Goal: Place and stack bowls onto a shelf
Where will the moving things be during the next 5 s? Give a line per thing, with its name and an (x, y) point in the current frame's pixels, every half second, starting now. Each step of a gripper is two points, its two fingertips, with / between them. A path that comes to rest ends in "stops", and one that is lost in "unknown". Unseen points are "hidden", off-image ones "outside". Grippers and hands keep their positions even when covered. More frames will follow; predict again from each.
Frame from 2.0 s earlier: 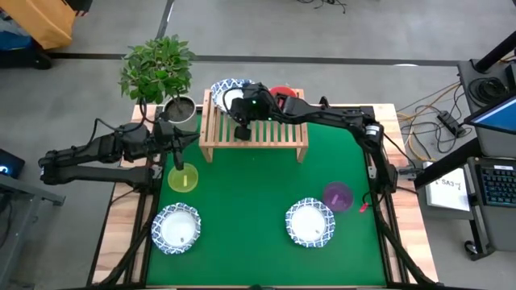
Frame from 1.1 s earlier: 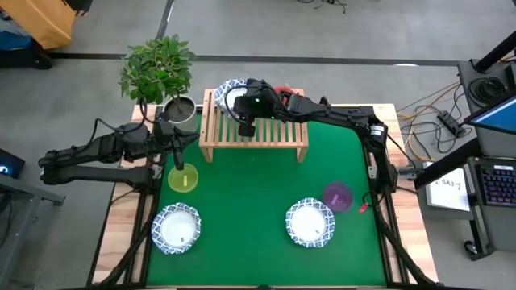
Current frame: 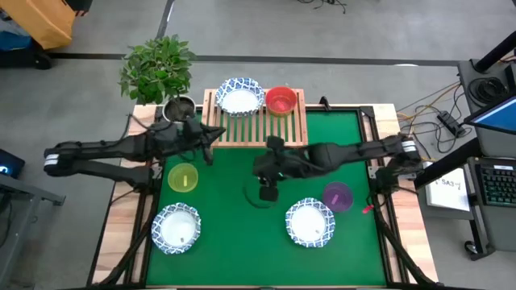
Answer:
purple plastic bowl: (338, 197) (338, 197) (338, 197) (338, 197) (338, 197) (338, 197) (338, 195) (341, 187) hidden (284, 103) (279, 98)
robot's left gripper: (225, 128)/(225, 128) (234, 113)/(234, 113) (235, 115)/(235, 115) (235, 159)/(235, 159) (234, 166)/(234, 166) (231, 168)/(231, 168) (231, 167)/(231, 167) stops
robot's right gripper: (253, 171)/(254, 163) (270, 181)/(272, 174) (277, 181)/(280, 174) (288, 182)/(291, 177) (304, 191)/(309, 189) (320, 192)/(327, 190) (321, 193)/(327, 191) (326, 191)/(326, 191) (295, 160)/(295, 160) (283, 106)/(283, 106) (276, 105)/(277, 104)

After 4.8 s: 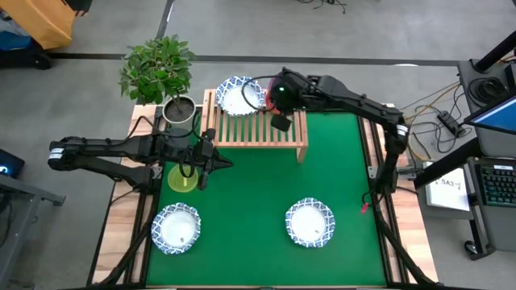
blue patterned paper bowl: (176, 228) (176, 228) (176, 228) (176, 228) (176, 228) (176, 228) (176, 228) (182, 234) (209, 209) (223, 173) (231, 136)
robot's left gripper: (233, 164)/(233, 164) (233, 164)/(233, 164) (233, 164)/(233, 164) (233, 165)/(233, 165) (208, 196)/(208, 196) (191, 232)/(193, 234) (187, 243)/(192, 248) (189, 251)/(189, 252) (203, 230)/(203, 230) (232, 161)/(232, 161) (229, 106)/(229, 106)
robot's right gripper: (278, 103)/(278, 103) (276, 105)/(278, 101) (272, 94)/(272, 94) (271, 100)/(271, 100) (276, 144)/(276, 144) (283, 157)/(283, 157) (286, 164)/(286, 164) (287, 177)/(287, 177) (294, 195)/(294, 195) (298, 189)/(298, 189) (300, 189)/(300, 189)

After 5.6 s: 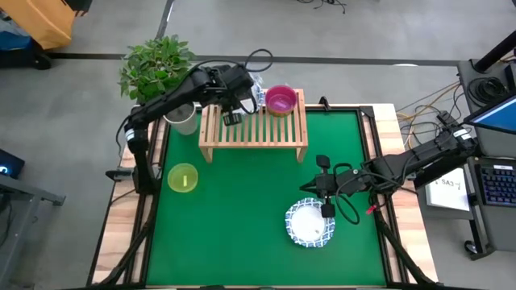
yellow plastic bowl: (183, 177) (183, 177) (183, 177) (183, 177) (183, 177) (183, 177) (184, 177) (208, 172) (248, 148) (270, 106) (280, 89)
robot's left gripper: (234, 95)/(235, 100) (236, 94)/(238, 102) (234, 110)/(235, 113) (213, 161)/(214, 163) (186, 184)/(189, 189) (192, 185)/(196, 189) (195, 185)/(196, 185) (207, 196)/(207, 196) (247, 166)/(247, 166) (269, 120)/(269, 120) (276, 105)/(276, 105)

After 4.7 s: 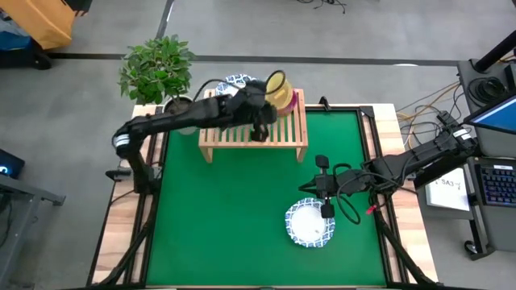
robot's left gripper: (273, 109)/(273, 109) (278, 105)/(278, 105) (278, 106)/(278, 106) (278, 102)/(277, 108) (267, 104)/(268, 110) (252, 134)/(253, 138) (232, 167)/(232, 172) (206, 156)/(207, 161) (201, 154)/(201, 159) stops
robot's right gripper: (299, 189)/(299, 189) (299, 190)/(299, 189) (299, 190)/(299, 189) (299, 190)/(299, 189) (299, 189)/(299, 189) (299, 190)/(299, 190) (288, 191)/(288, 191) (294, 198)/(294, 198) (299, 209)/(300, 204) stops

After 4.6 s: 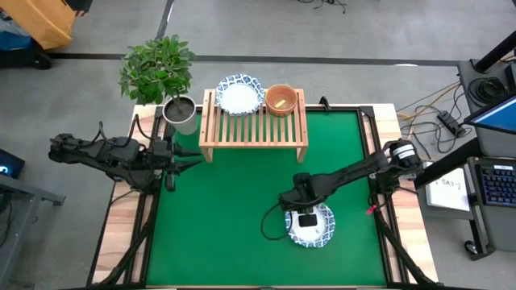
blue patterned paper bowl: (310, 222) (298, 228) (263, 218) (250, 140) (245, 84) (243, 87) (242, 89) (241, 89) (239, 91) stops
robot's right gripper: (300, 207)/(299, 200) (297, 207)/(297, 207) (269, 202)/(269, 202) (254, 118)/(254, 118) (270, 74)/(270, 74) (257, 77)/(258, 76) (256, 73)/(261, 69) (256, 78)/(256, 78) (257, 73)/(257, 73) (252, 79)/(252, 79) (251, 76)/(251, 76)

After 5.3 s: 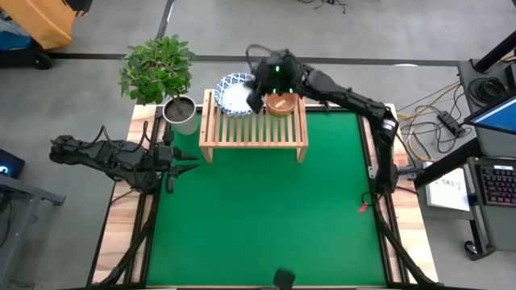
robot's left gripper: (199, 159)/(199, 164) (198, 163)/(198, 167) (187, 155)/(187, 159) (196, 159)/(196, 161) (201, 164)/(201, 166) (193, 145)/(195, 146) stops
robot's right gripper: (245, 81)/(245, 81) (256, 147)/(256, 147) (294, 168)/(294, 168) (320, 166)/(320, 166) (331, 170)/(331, 170) (323, 170)/(323, 170) stops

